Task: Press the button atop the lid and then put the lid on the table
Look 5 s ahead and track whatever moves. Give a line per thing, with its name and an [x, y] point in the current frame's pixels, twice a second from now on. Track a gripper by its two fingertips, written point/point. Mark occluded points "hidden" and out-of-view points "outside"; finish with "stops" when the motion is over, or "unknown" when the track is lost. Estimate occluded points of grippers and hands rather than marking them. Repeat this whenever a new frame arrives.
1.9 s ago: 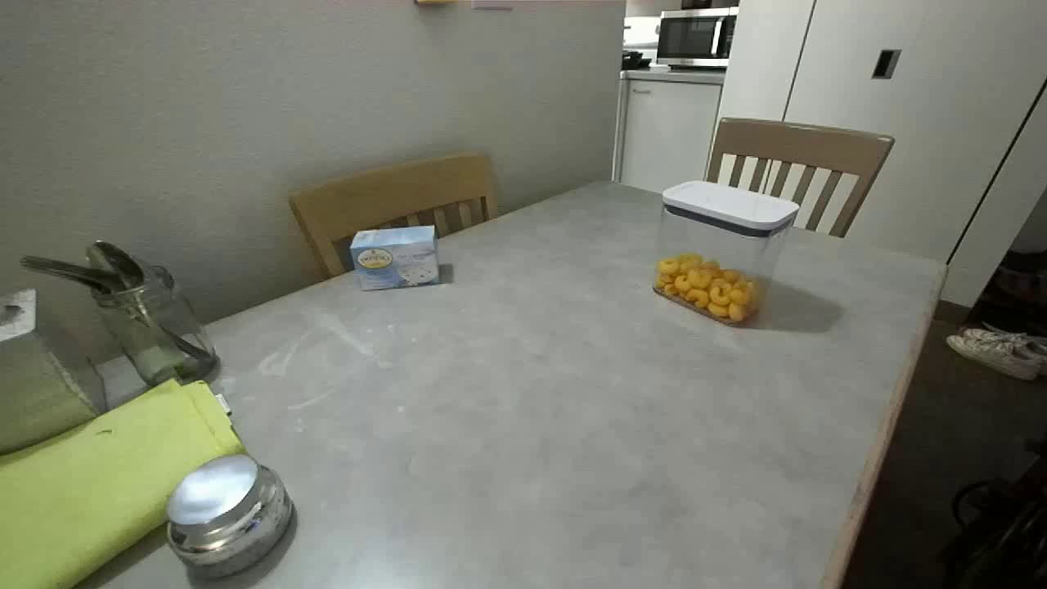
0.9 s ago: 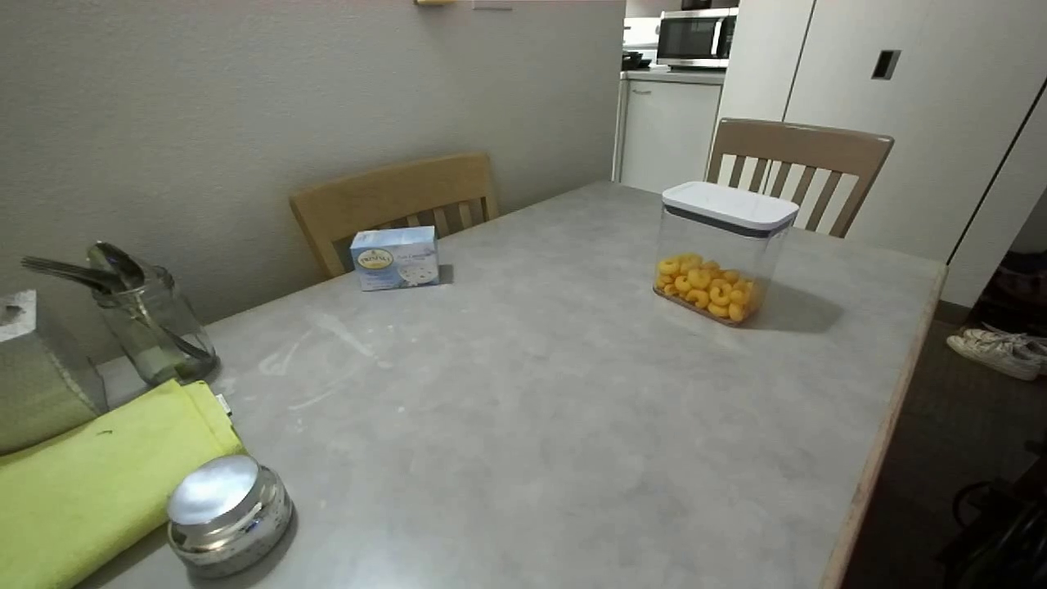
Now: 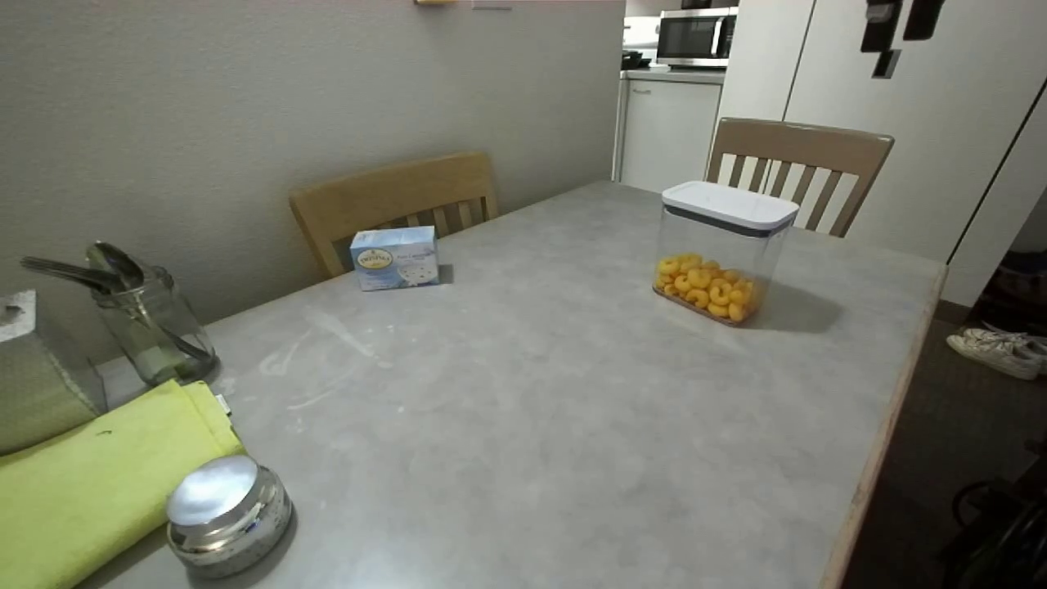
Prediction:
gripper: [913, 38]/[875, 50] [885, 71]/[874, 74] [831, 88]/[831, 88] [802, 137]/[801, 137] [782, 166]/[781, 166] [778, 164]/[778, 164] [748, 167]/[748, 167] [716, 185]/[716, 185] [711, 187]/[710, 187] [714, 169]/[714, 169] [742, 186]/[741, 186]

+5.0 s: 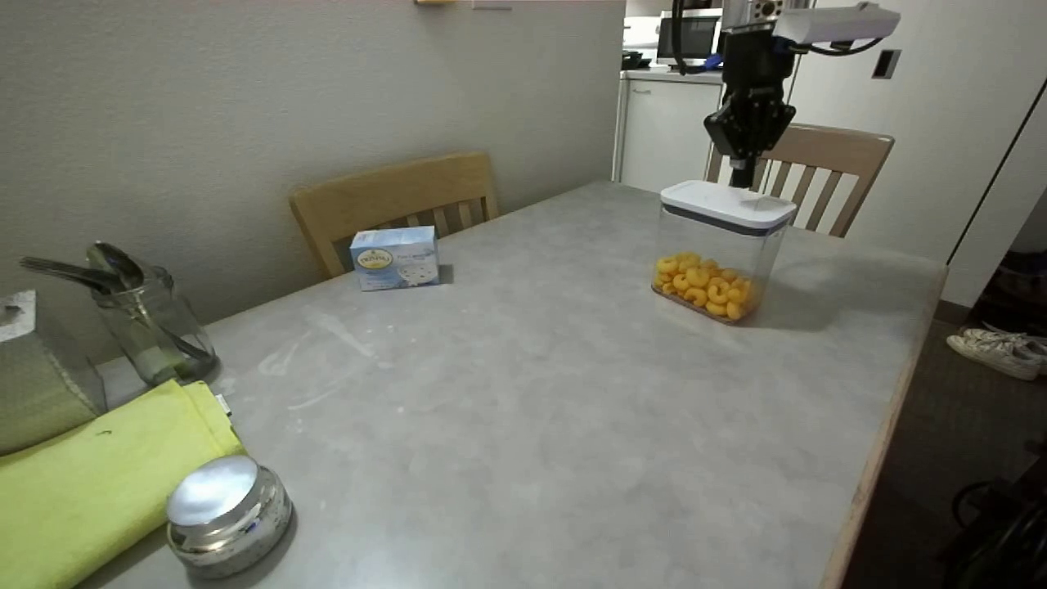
gripper: [742, 186]/[741, 186] [746, 197]/[746, 197] [744, 204]/[743, 204] [730, 193]/[730, 193] [734, 199]/[733, 199] [735, 200]/[735, 200] [734, 199]/[733, 199] [718, 174]/[718, 174] [723, 168]/[705, 172] [738, 164]/[698, 172] [743, 184]/[709, 192]

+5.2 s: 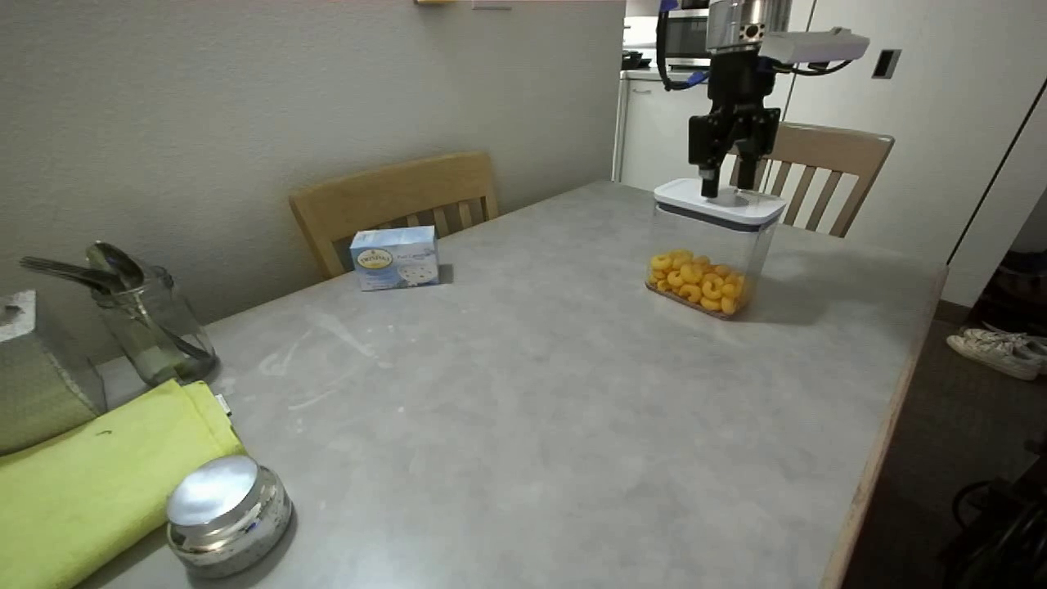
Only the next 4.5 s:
white push-button lid: [718, 203] [719, 202] [713, 190] [679, 147] [650, 169] [636, 227] [640, 310] [629, 312] stops
gripper: [743, 189]/[712, 197] [738, 194]/[715, 200] [731, 180]/[709, 188] [697, 133]/[674, 141] [668, 154]/[644, 160] [655, 214]/[632, 225] [658, 300]/[639, 315] [645, 297]/[627, 313] [643, 244]/[612, 266] [641, 161]/[604, 178]

